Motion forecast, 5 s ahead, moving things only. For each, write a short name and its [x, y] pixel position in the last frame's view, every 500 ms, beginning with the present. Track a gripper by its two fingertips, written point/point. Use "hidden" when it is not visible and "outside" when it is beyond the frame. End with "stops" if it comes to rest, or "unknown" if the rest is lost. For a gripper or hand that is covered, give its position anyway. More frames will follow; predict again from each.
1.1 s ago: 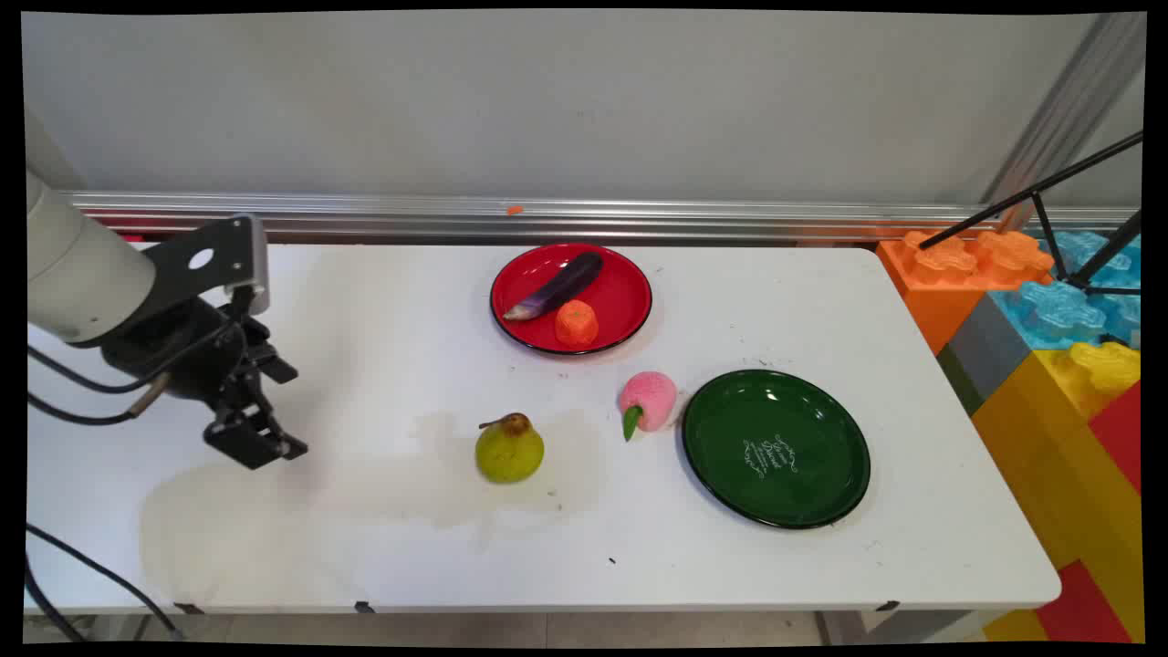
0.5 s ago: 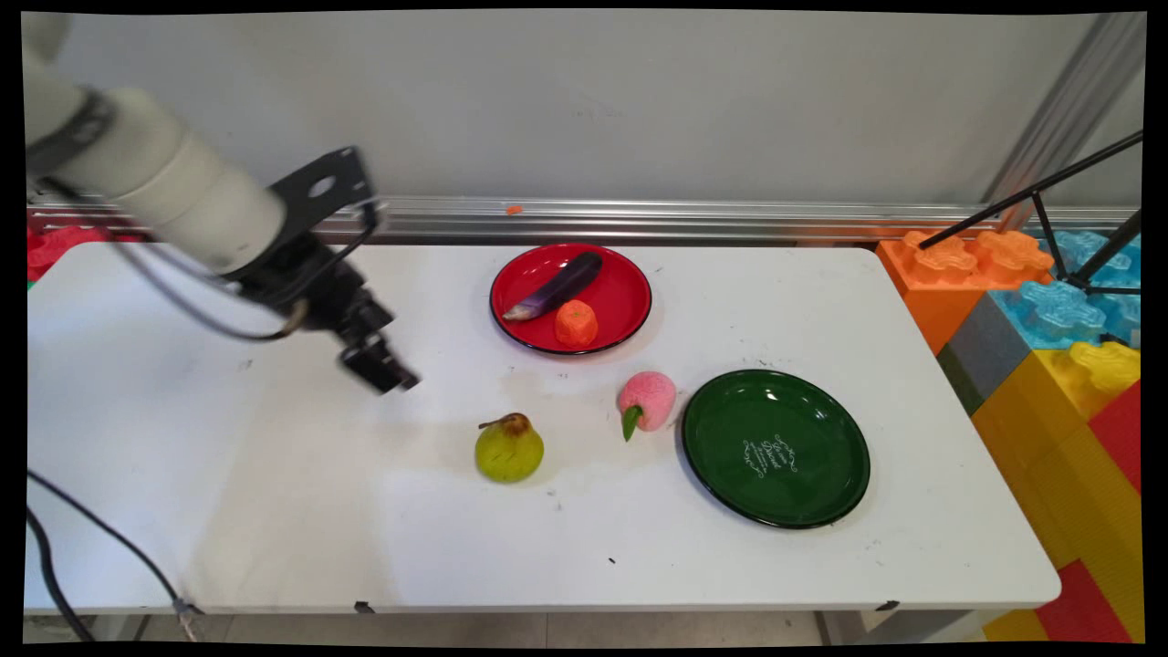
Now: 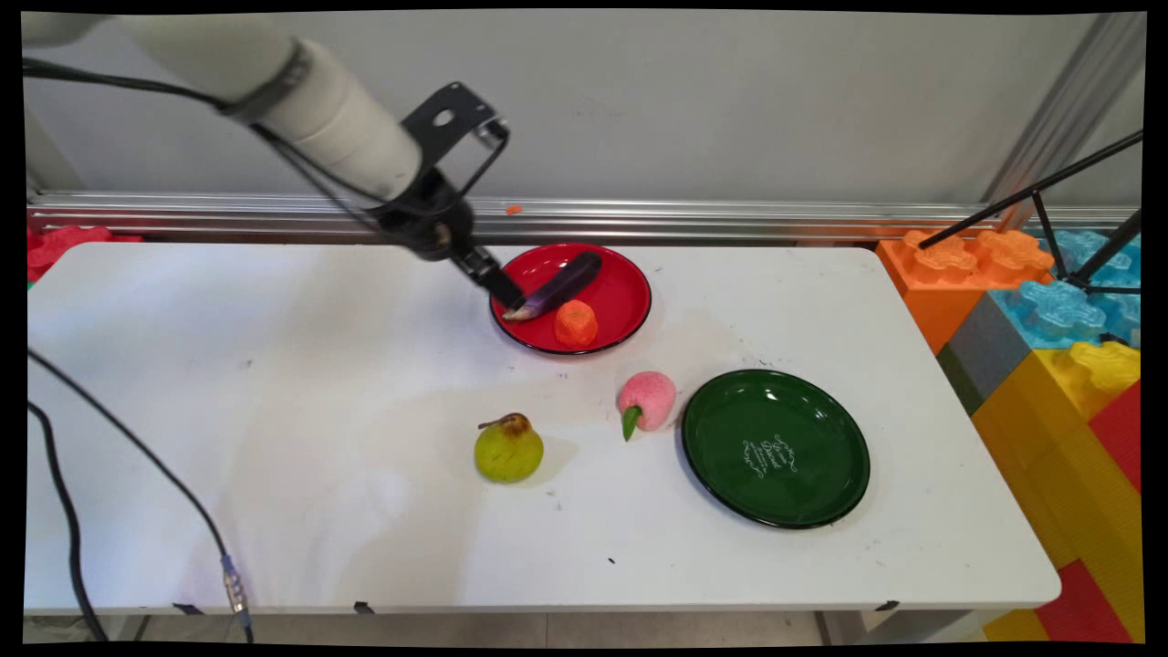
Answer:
purple eggplant: [557, 288] [557, 288] [557, 288] [557, 287] [561, 274] [564, 261] [566, 255] [554, 297] [541, 338] [538, 368] [544, 384]
black robot gripper: [518, 303]/[498, 274] [566, 274]/[547, 254] [592, 275]/[565, 255] [588, 286]/[563, 264] [592, 271]/[569, 251] [595, 257]/[575, 239] [597, 251]/[579, 234] [586, 298]/[571, 277] [575, 345]/[563, 320] [573, 379]/[562, 351] [579, 397]/[568, 368]

